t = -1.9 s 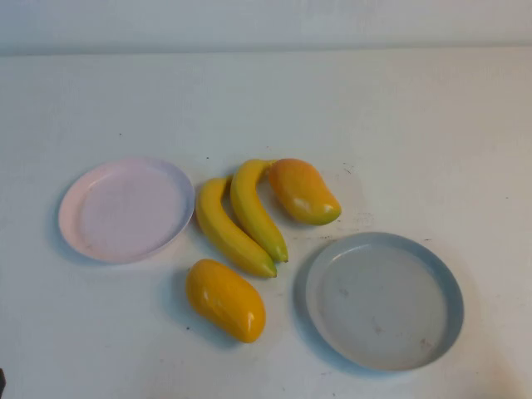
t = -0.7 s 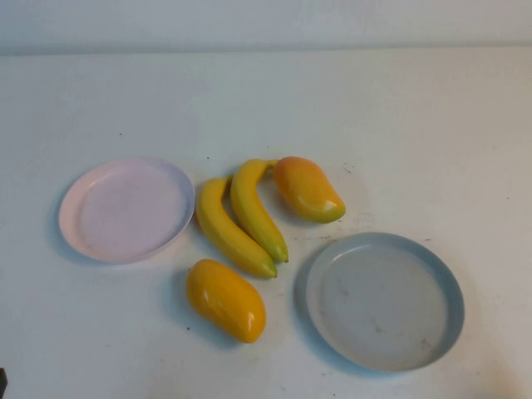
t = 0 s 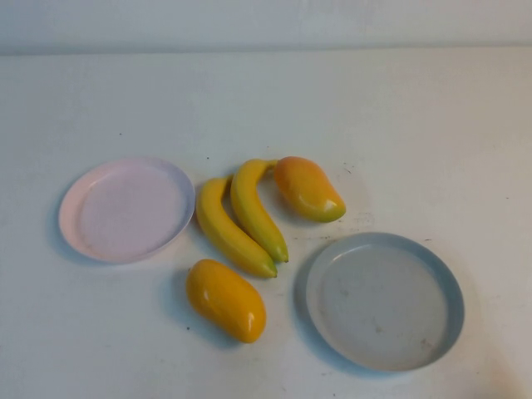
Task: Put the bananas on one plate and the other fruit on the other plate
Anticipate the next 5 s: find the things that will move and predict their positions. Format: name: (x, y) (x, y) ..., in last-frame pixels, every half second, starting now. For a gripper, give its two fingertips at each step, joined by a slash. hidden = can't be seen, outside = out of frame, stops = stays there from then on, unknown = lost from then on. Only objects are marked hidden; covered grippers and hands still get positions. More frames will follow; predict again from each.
yellow-orange mango: (225, 300) (225, 300) (225, 300) (226, 300) (227, 299) (228, 298) (228, 291) (205, 247) (115, 177) (117, 193) (119, 202)
robot's left gripper: outside (58, 335)/(59, 336) (151, 280)/(151, 280) (216, 274)/(209, 299) (242, 255)/(224, 310) (240, 271)/(220, 324) (238, 282)/(221, 324) (196, 207)/(212, 245) (101, 167)/(138, 181) (104, 188)/(142, 201) (93, 148)/(140, 156)

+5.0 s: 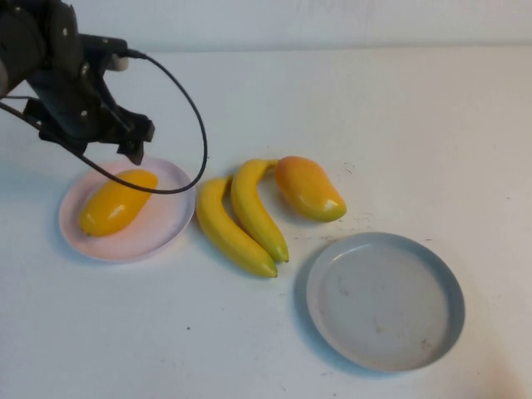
yellow-orange mango: (119, 202) (119, 202) (119, 202) (119, 202) (119, 202) (119, 202) (119, 202) (115, 201) (105, 200) (96, 198) (94, 195)
orange mango with green tip: (308, 190) (308, 190) (308, 190) (308, 189) (301, 188) (269, 167) (220, 132) (183, 124) (163, 154) (142, 184) (139, 190)
robot's left gripper: (93, 148)/(140, 156) (248, 169)/(292, 179) (286, 169)/(330, 167) (290, 190)/(338, 181) (287, 200)/(333, 190) (285, 198)/(323, 198) (263, 132)/(302, 145) (109, 146)/(152, 163) (120, 198)/(160, 212) (121, 184)/(164, 199) (124, 190)/(169, 199)

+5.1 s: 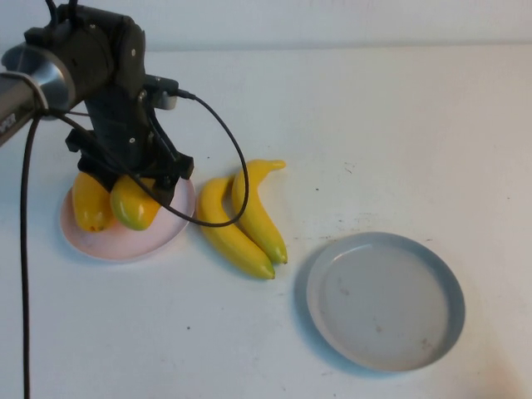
orange mango with green tip: (139, 190) (127, 185) (139, 206) (138, 209) stops
robot's left gripper: (122, 187)/(165, 199) (112, 182)/(156, 194) (119, 198)/(169, 207) (120, 158)/(159, 166) (28, 104)/(75, 111) outside outside outside outside outside outside

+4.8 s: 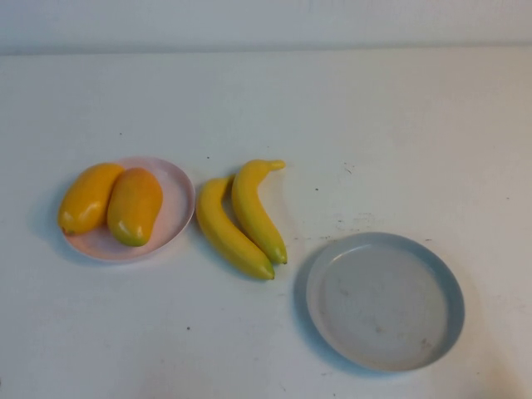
yellow banana: (254, 209) (254, 209) (254, 209) (254, 209) (254, 209) (254, 209) (255, 209) (257, 209) (324, 227) (391, 245) (414, 281)
robot's right gripper: outside outside outside outside outside (392, 248)/(392, 248) (259, 205)/(288, 195) (241, 218)/(268, 208) (247, 212)/(268, 204) (350, 215)/(378, 209) (395, 305)/(422, 302)

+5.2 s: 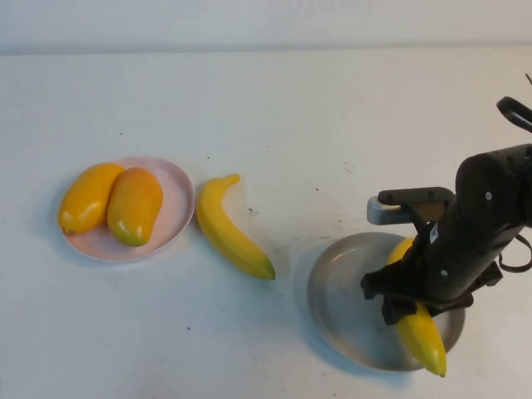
yellow banana: (228, 229) (228, 229) (228, 229) (228, 229) (233, 222) (338, 219) (357, 298) (354, 299) stops
robot's right gripper: (389, 316)/(417, 313) (359, 295)/(395, 287) (227, 259)/(251, 238) (224, 259)/(246, 238) (225, 246)/(244, 234) (319, 242)/(348, 234) (334, 318)/(365, 316) (338, 328)/(377, 323) (453, 333)/(454, 332) (523, 352)/(523, 352) (530, 302)/outside

